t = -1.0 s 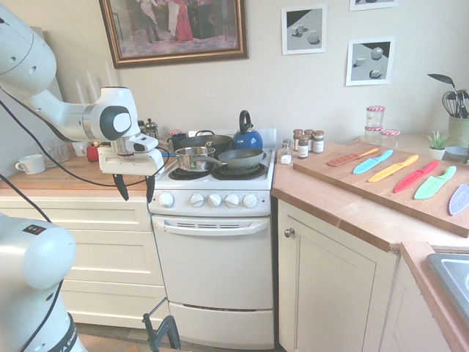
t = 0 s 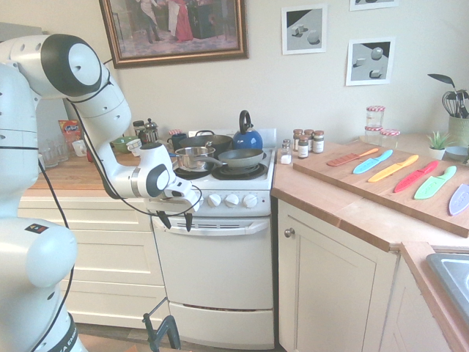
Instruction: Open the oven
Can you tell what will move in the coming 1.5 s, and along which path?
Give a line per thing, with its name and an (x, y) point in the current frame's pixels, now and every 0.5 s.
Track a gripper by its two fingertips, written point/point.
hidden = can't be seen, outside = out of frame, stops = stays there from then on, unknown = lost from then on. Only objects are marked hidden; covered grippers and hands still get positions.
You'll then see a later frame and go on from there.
white oven door: (217, 262) (217, 262) (216, 264) (211, 274)
robot gripper: (169, 228)/(188, 231) (181, 226)/(200, 228) (182, 237)/(204, 238) (188, 268)/(212, 268)

